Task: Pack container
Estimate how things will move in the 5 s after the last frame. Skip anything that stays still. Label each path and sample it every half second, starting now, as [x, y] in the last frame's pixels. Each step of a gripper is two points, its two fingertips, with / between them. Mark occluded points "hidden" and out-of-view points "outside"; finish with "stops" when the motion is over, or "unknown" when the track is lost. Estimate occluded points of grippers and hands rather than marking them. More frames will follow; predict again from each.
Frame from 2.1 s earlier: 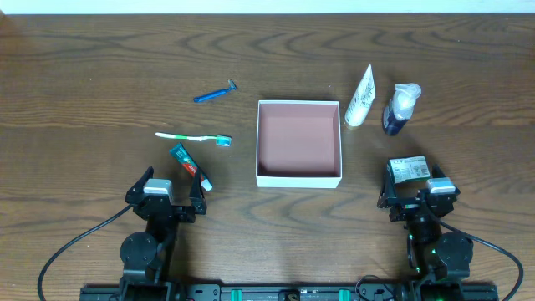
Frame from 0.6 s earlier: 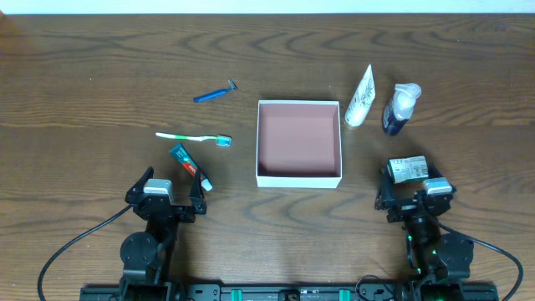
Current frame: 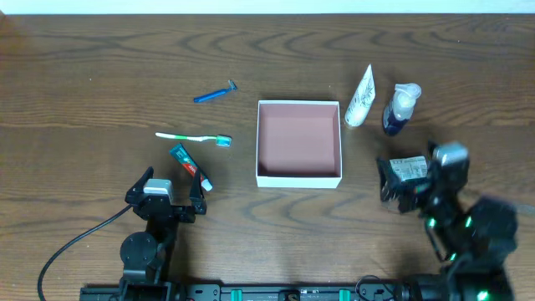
white lotion tube: [361, 100] [361, 100] [361, 99] [360, 99] [362, 98] [367, 91] [348, 90] [304, 104] [284, 105] [274, 107] [264, 109]
robot's right gripper: [380, 153]/[426, 140] [359, 81]/[400, 75] [355, 82]/[384, 79] [355, 88]/[368, 85] [366, 86]/[366, 86] [385, 71]/[385, 71] [360, 83]/[360, 83] [312, 97]/[312, 97] [280, 97]/[280, 97] [269, 95]/[277, 96] [251, 92]/[267, 93]

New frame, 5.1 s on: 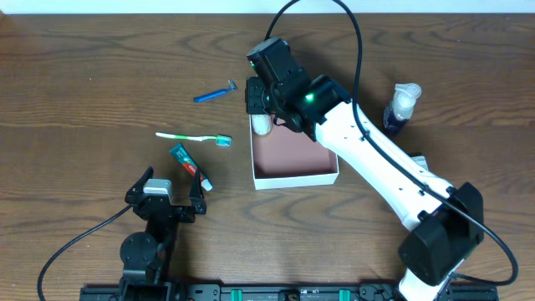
pump bottle with dark blue liquid: [400, 109] [400, 109] [400, 109] [400, 109] [399, 109] [397, 108] [394, 107] [390, 105] [372, 101] [333, 98] [303, 110]
robot's right gripper: [248, 92]/[267, 93] [310, 72]/[337, 74] [401, 78]/[437, 89] [392, 89]/[428, 90] [389, 92]/[420, 91] [388, 93]/[414, 90] [394, 90]/[404, 89] [394, 91]/[403, 90] [369, 67]/[378, 66] [336, 71]/[347, 71] [298, 87]/[307, 87]

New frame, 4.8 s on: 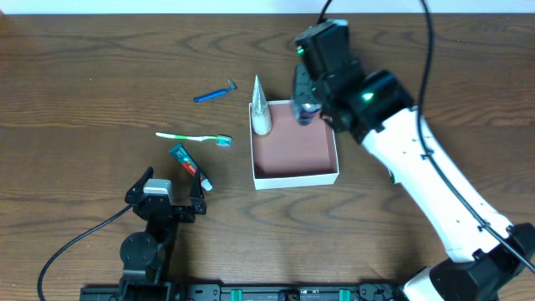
pump bottle with dark blue liquid: [308, 103] [294, 120] [289, 119] [286, 121] [283, 122] [281, 121] stops
robot's right gripper: [309, 73]/[319, 74] [297, 96]/[306, 97] [294, 98]/[303, 98] [291, 100]/[299, 101] [287, 103]/[295, 103] [276, 100]/[293, 100] [269, 98]/[293, 98] [262, 93]/[292, 93] [255, 88]/[292, 84] [291, 74]/[331, 74] [381, 101]/[426, 116]

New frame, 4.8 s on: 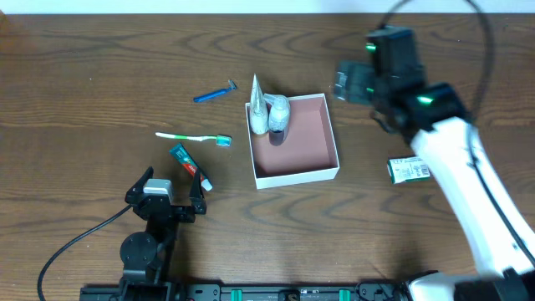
green and white soap box: [409, 169] [409, 169] [409, 169] [409, 169] [408, 170] [405, 171] [396, 162] [359, 121] [326, 117] [296, 137] [294, 139]
robot's right gripper: [341, 73]/[386, 80] [394, 126]/[439, 137] [394, 146]/[437, 146] [390, 152]/[429, 151] [389, 159]/[428, 163] [393, 162]/[424, 169] [378, 150]/[408, 157] [353, 96]/[375, 101] [298, 95]/[321, 96] [294, 94]/[320, 97] [301, 105]/[330, 109]

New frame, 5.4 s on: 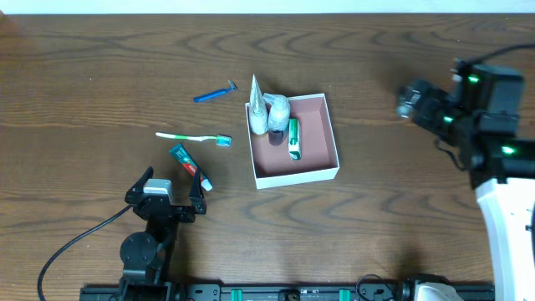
small teal toothpaste tube: [191, 166] [191, 166] [191, 166] [191, 166] [191, 167] [191, 167] [191, 167] [191, 168] [192, 157] [234, 131] [294, 123]
robot's left gripper: [153, 168]/[197, 170] [153, 168]/[197, 170] [161, 174]/[201, 175] [140, 178]/[185, 171] [162, 167]/[202, 157] [181, 173]/[206, 156] [188, 177]/[203, 165] [193, 171]/[195, 170] [189, 161]/[191, 160] [233, 132]/[235, 132] [311, 126]/[314, 126]
robot's right gripper: [403, 90]/[440, 111] [450, 121]/[486, 151] stops

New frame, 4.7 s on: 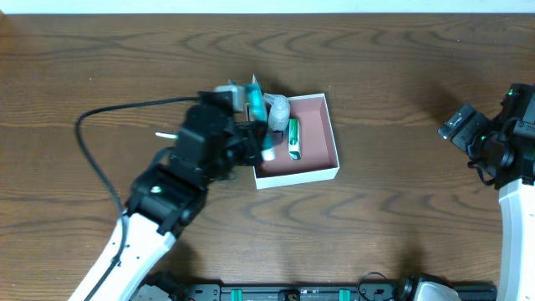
small teal toothpaste tube: [261, 120] [317, 125] [317, 134] stops
robot's left gripper: [265, 124]/[267, 124] [320, 129]/[322, 129] [325, 130]/[328, 130] [317, 130]/[331, 130] [315, 130]/[331, 134] [215, 130]/[233, 127] [187, 129]/[198, 117] [192, 146]/[199, 133] [199, 145]/[206, 133] [203, 144]/[208, 136] [208, 157]/[211, 153]

